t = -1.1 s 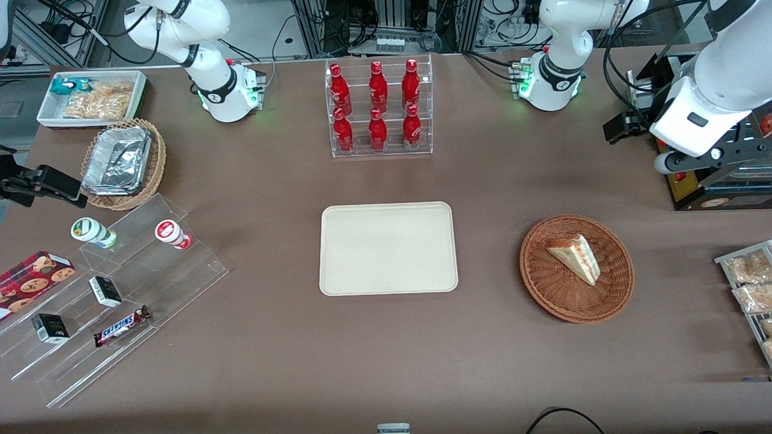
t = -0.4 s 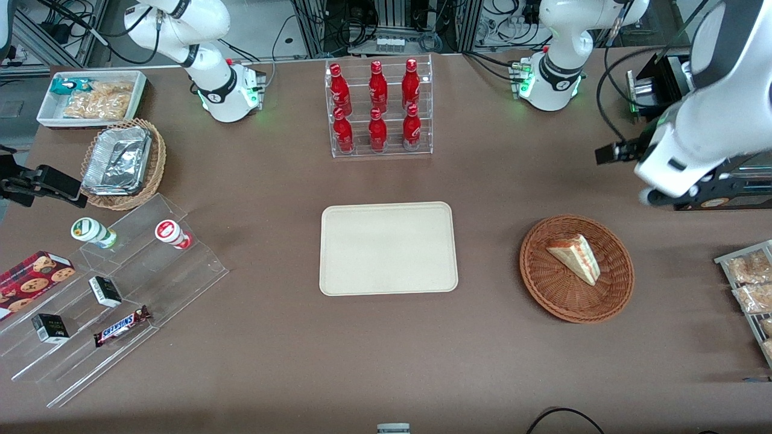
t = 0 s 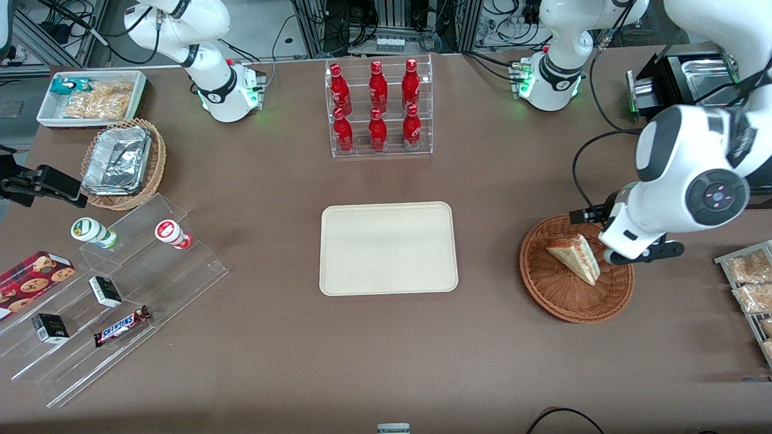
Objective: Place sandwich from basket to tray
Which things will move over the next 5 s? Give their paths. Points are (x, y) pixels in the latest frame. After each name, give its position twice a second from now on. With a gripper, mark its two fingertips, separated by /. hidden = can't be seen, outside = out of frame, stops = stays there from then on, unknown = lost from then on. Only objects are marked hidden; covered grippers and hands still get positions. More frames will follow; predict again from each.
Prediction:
triangular sandwich: (577, 257) (577, 257) (577, 257) (575, 260) (569, 264) (516, 268) (448, 255) (402, 243) (394, 237) stops
gripper: (578, 217)/(618, 210) (562, 234)/(596, 220) (563, 248)/(592, 232) (563, 255)/(581, 239) (565, 256)/(570, 252) (508, 255)/(514, 252) (436, 236)/(441, 234) (393, 226)/(398, 225) (389, 222)/(397, 222) (373, 232)/(403, 228) (417, 244)/(453, 234)

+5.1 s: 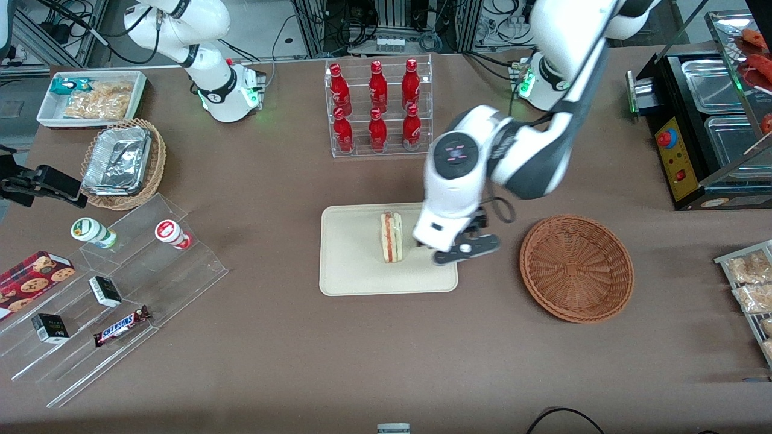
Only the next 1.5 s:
gripper: (432, 245)/(469, 234) (559, 216)/(603, 208) (610, 166)/(658, 158) (615, 151)/(665, 144)

